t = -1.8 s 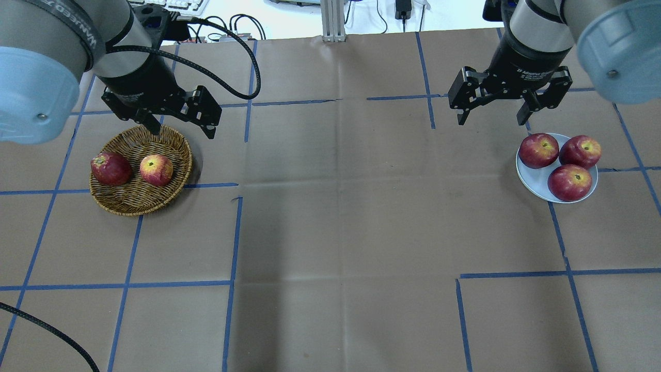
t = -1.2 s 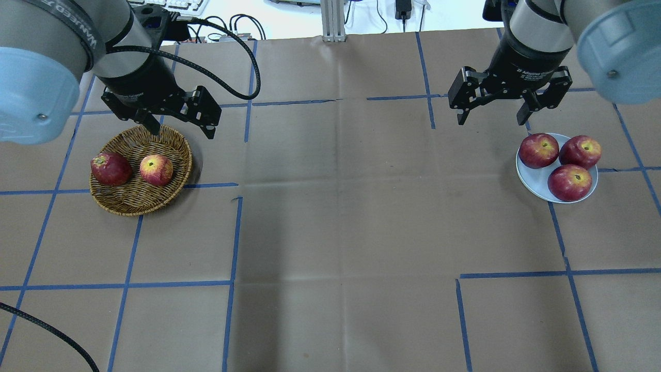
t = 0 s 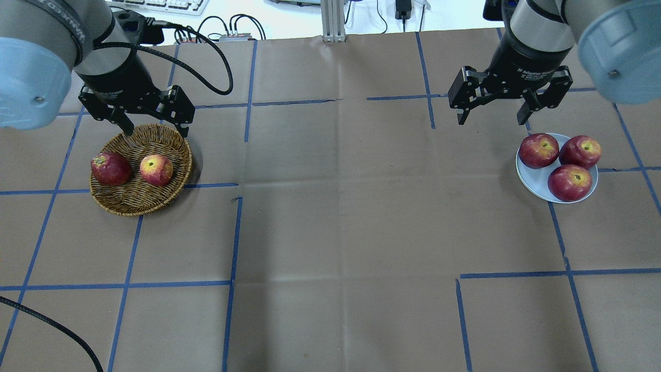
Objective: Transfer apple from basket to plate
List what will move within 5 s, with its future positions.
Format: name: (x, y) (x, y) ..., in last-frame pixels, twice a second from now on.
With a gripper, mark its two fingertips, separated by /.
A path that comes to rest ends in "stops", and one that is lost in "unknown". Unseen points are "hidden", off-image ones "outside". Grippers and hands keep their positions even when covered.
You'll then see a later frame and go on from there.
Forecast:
red-yellow apple: (156, 169) (156, 169) (156, 169) (156, 169) (157, 168) (162, 161) (168, 153) (185, 148) (269, 157) (295, 162) (321, 167)
robot's left gripper: (133, 131)/(183, 133) (113, 136)/(155, 140) (127, 143)/(160, 149) (139, 149)/(169, 156) (145, 159)/(175, 165) (147, 165)/(172, 170) (146, 158)/(165, 162) (176, 141)/(197, 144) (261, 154)/(283, 156) (306, 168)/(327, 170) (320, 164)/(340, 165)

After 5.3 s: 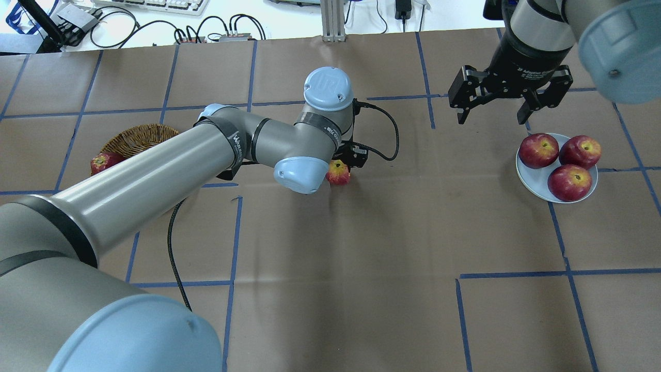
robot's left gripper: (327, 165)/(347, 167) (327, 167)/(351, 170) (322, 164)/(357, 168) (307, 144)/(347, 149) (223, 125)/(270, 131) (168, 131)/(219, 135) (155, 130)/(207, 134) (150, 127)/(203, 131) (149, 130)/(203, 132) (155, 146)/(208, 149) (158, 151)/(211, 153)
robot's right gripper: (463, 119)/(517, 120) (463, 119)/(517, 120) (463, 119)/(517, 120) (462, 119)/(517, 120) (462, 119)/(517, 120) (460, 115)/(514, 116) (410, 114)/(461, 117) (351, 129)/(395, 132) (331, 145)/(369, 148) (331, 162)/(366, 164) (327, 170)/(360, 171)

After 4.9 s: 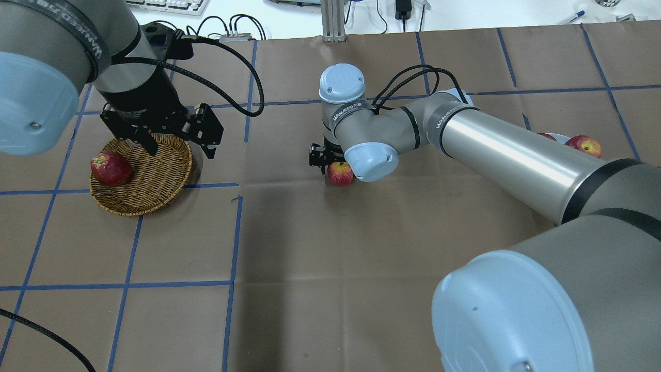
red-yellow apple: (341, 169) (342, 168) (372, 142) (478, 125) (531, 135) (580, 145) (578, 146) stops
robot's right gripper: (327, 169)/(361, 171) (333, 168)/(354, 169) (358, 140)/(381, 143) (459, 125)/(485, 126) (550, 135)/(576, 133) (560, 149)/(583, 146) (564, 154)/(587, 151) (562, 147)/(600, 142) (555, 121)/(598, 114) (503, 125)/(551, 119) (459, 140)/(510, 133)

